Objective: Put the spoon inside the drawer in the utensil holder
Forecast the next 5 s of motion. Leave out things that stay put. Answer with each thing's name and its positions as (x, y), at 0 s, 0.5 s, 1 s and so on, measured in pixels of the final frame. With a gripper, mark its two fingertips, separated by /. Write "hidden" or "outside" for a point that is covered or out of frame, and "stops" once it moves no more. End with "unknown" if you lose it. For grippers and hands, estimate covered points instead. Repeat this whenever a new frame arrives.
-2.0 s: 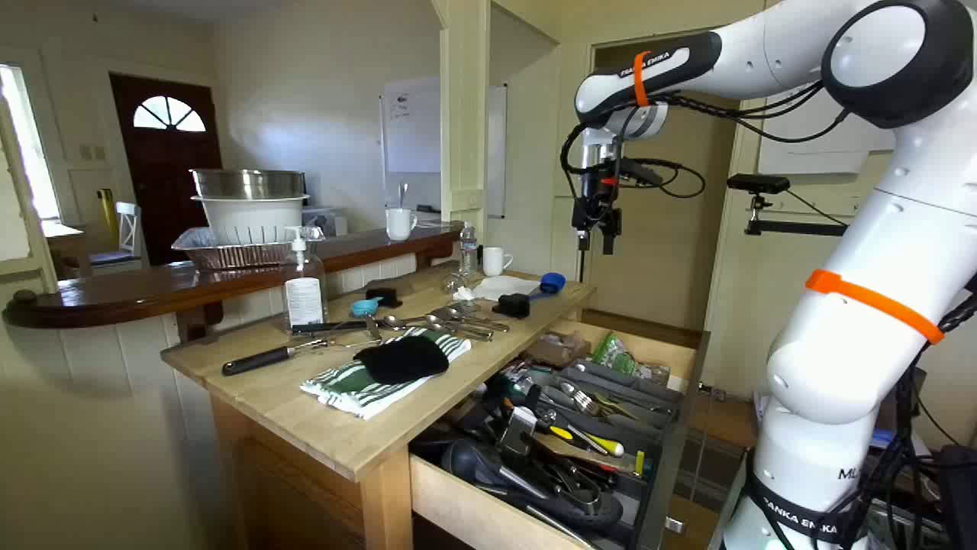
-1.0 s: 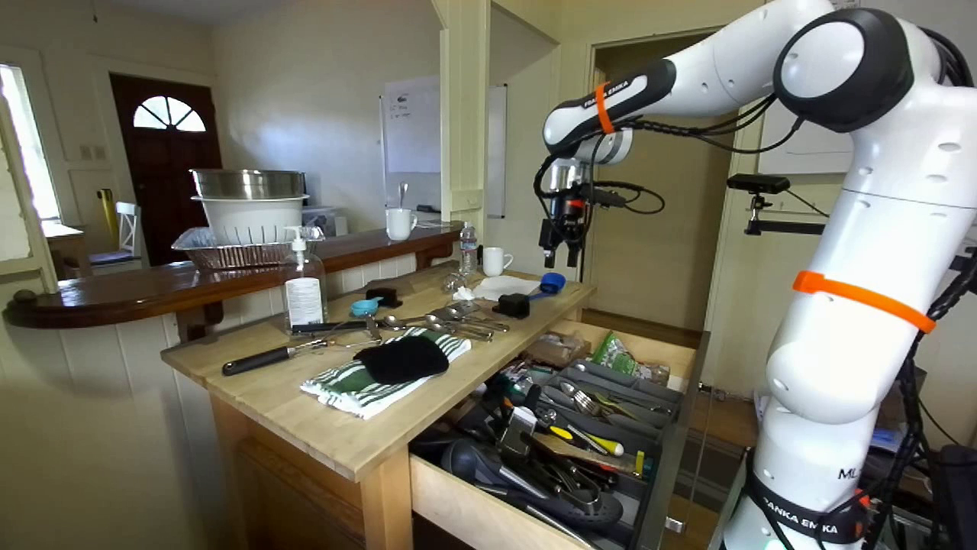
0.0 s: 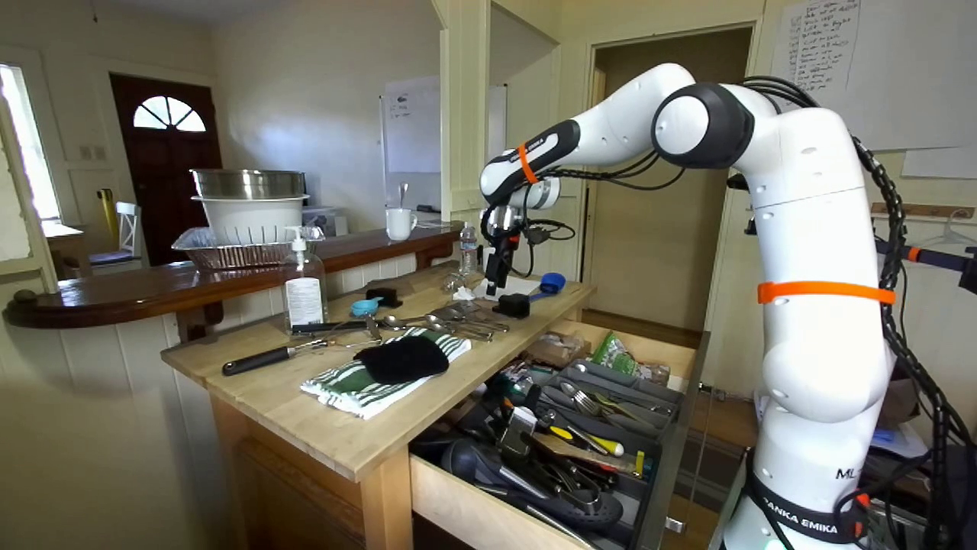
gripper: (501, 289)/(492, 296) (498, 294)/(489, 301) (487, 293)/(478, 303) (481, 309)/(475, 316) (476, 314)/(472, 319) stops

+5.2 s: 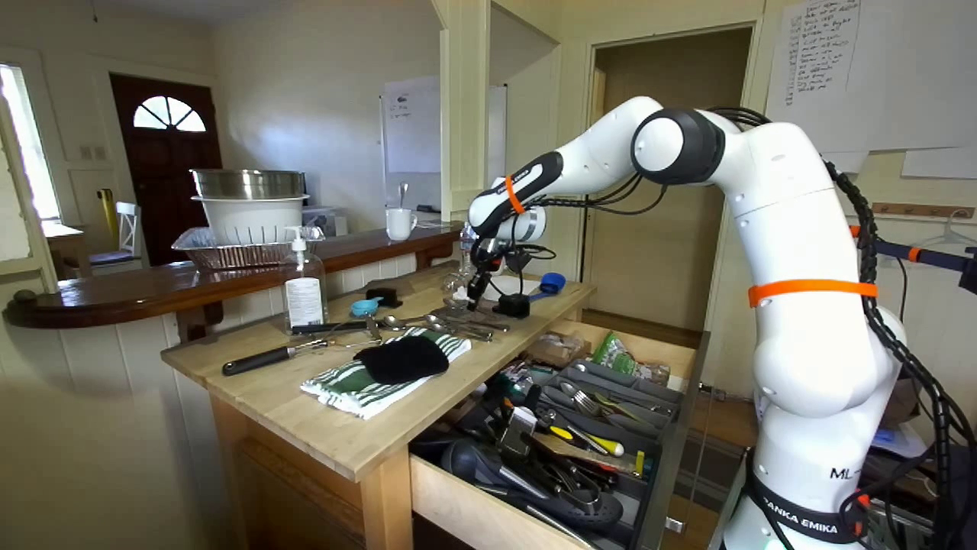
silver metal spoon: (472, 307) (508, 292) (578, 307) (635, 332) (628, 339) (621, 349) (614, 365) (608, 366) (604, 369) (603, 375) (603, 379)
gripper: (472, 309)/(471, 310) (507, 293)/(506, 294) (575, 303)/(573, 303) (638, 333)/(637, 334) (632, 333)/(631, 334) (622, 350)/(620, 352) (617, 368)/(615, 369) (611, 367)/(610, 368) (604, 369)/(603, 371) (604, 373)/(602, 374) (602, 379)/(600, 381)

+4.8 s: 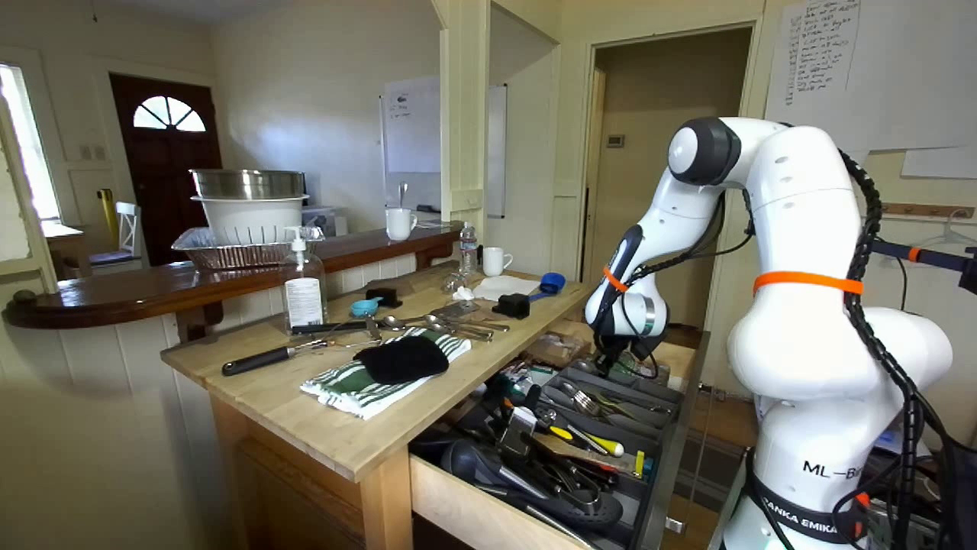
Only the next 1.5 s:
gripper: (603, 377)/(601, 378) (602, 369)/(597, 376) (591, 324)/(577, 337) (584, 304)/(575, 315)

